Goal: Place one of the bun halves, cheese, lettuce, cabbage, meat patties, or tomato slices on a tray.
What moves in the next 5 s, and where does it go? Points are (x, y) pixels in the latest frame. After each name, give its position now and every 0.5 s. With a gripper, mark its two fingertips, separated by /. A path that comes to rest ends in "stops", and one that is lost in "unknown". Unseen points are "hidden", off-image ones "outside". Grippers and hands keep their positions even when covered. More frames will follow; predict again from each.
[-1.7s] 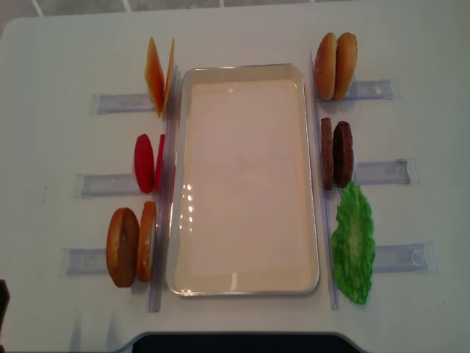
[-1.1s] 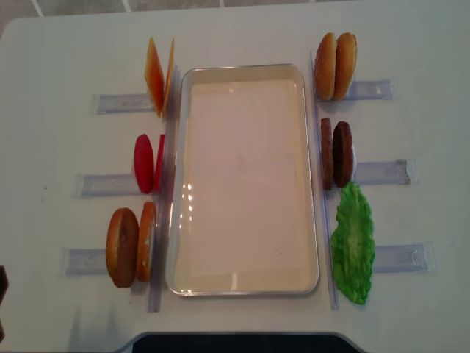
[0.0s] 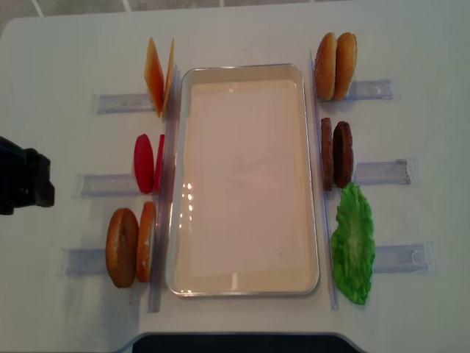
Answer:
bun half with pale cut face: (147, 242) (147, 242) (147, 242) (147, 242) (147, 242) (147, 242) (144, 243) (138, 233) (132, 188) (155, 174) (220, 134)
robot's left gripper: outside/(39, 204) (24, 206)/(63, 194) (102, 213)/(142, 207) (118, 222)/(158, 217) (130, 230)/(168, 225) (132, 239)/(170, 235) (137, 245)/(151, 244) (133, 232)/(144, 231) (120, 184)/(131, 183) (151, 170)/(162, 168) (237, 134)/(246, 130)

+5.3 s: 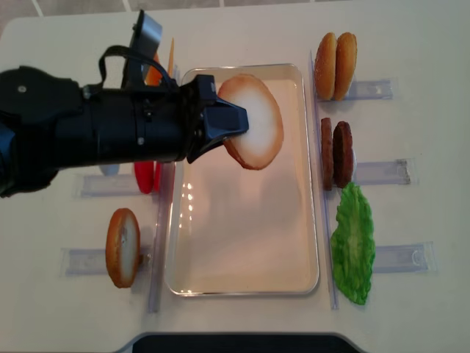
bun half with pale cut face: (250, 121) (240, 134) (245, 167) (247, 191) (246, 200) (249, 204) (247, 210) (245, 215) (243, 220) stops
robot's left gripper: (256, 119)/(262, 113) (245, 136)/(250, 130) (250, 169)/(256, 164) (251, 192)/(257, 188) (249, 199)/(255, 196) (251, 206)/(257, 203) (254, 207)/(260, 204) (238, 213)/(257, 201) (223, 208)/(245, 197) (200, 195)/(224, 185) (119, 199)/(150, 197)

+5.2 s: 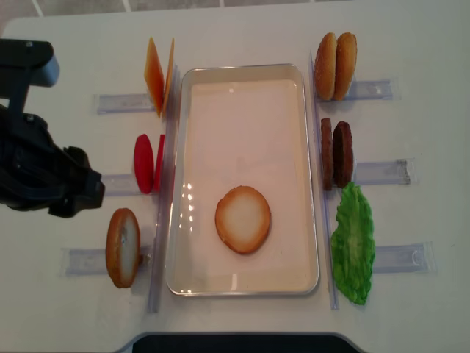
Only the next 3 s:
robot's left gripper: (69, 196)/(104, 197) (37, 184)/(72, 186) outside outside outside outside outside

